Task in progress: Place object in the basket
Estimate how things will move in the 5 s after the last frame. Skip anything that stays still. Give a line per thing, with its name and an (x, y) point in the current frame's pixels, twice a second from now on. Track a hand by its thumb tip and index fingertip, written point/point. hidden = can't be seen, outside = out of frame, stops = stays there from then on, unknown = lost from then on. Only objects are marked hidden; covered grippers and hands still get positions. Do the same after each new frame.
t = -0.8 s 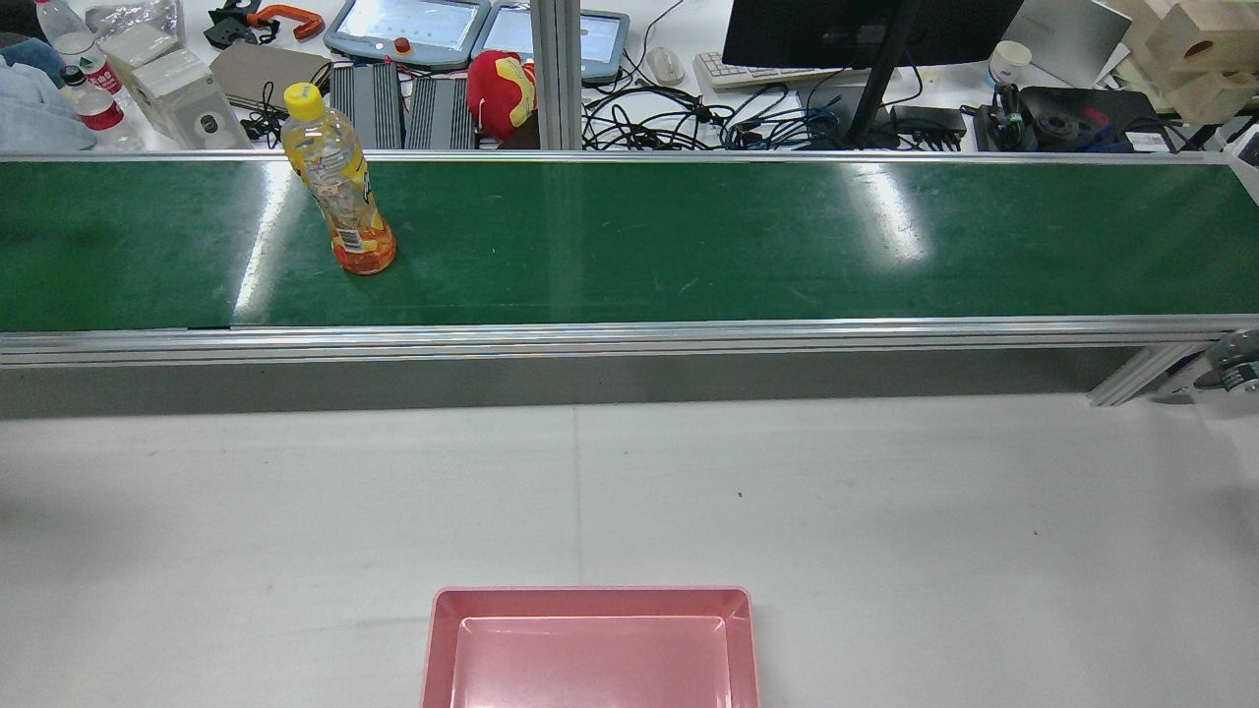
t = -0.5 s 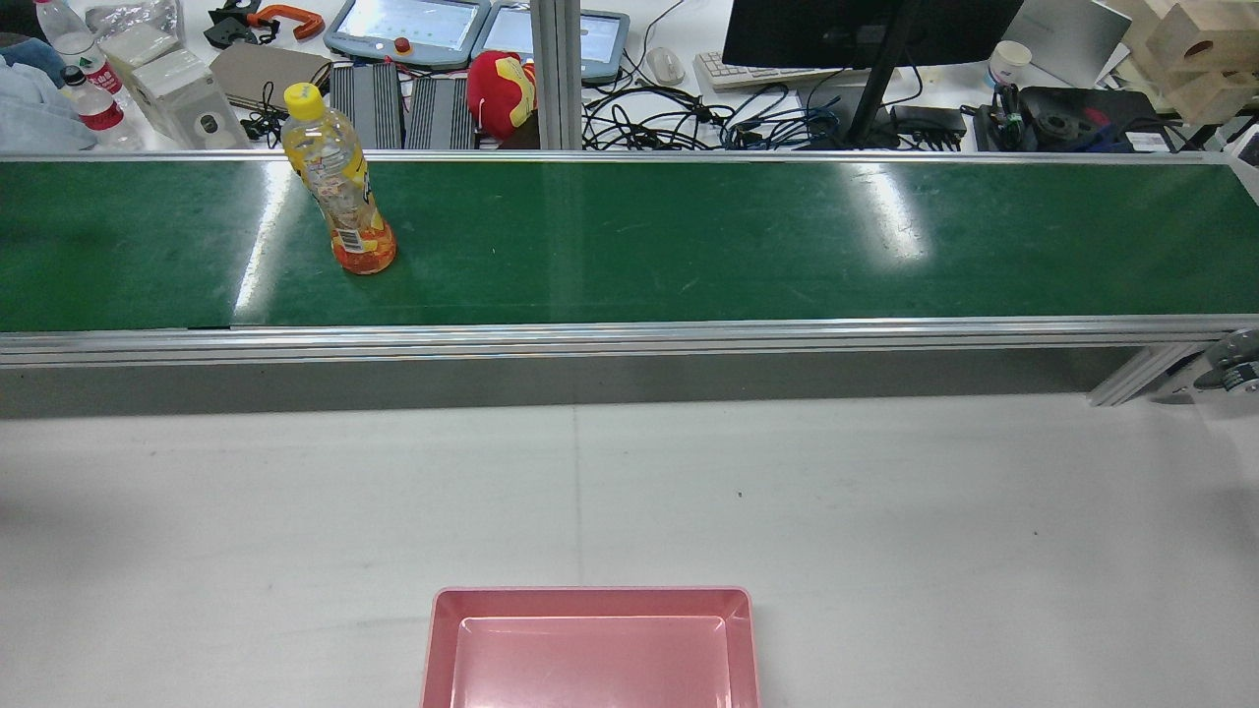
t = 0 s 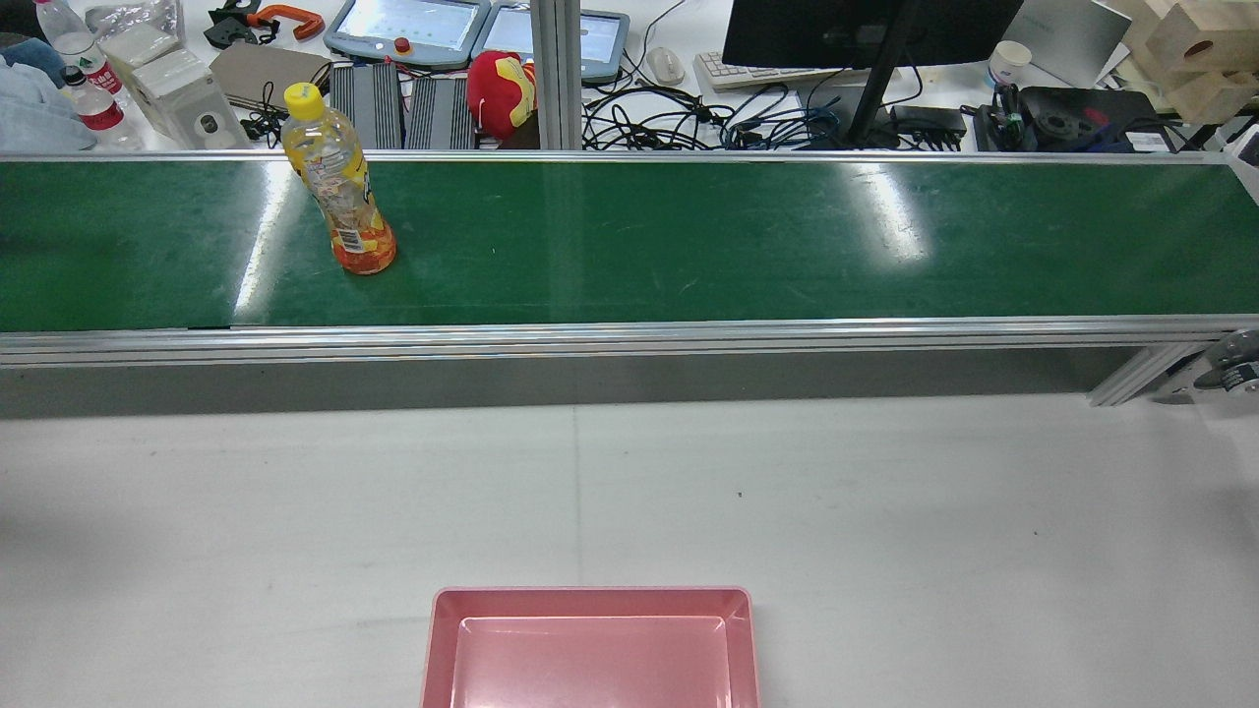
yellow-capped orange drink bottle: (342, 183) (342, 183) (342, 183) (342, 183) (342, 183) (348, 180) (335, 187) (352, 212) (412, 301) (468, 442) (525, 584)
five-fingered robot hand: outside (73, 179)/(85, 14) (207, 228)/(220, 65) (297, 262)/(311, 100) (346, 230)/(356, 83) (366, 218)/(382, 100) (376, 199)/(385, 123) (408, 206)/(408, 159) (470, 304)/(477, 254) (529, 457)/(547, 401) (587, 609)/(616, 547)

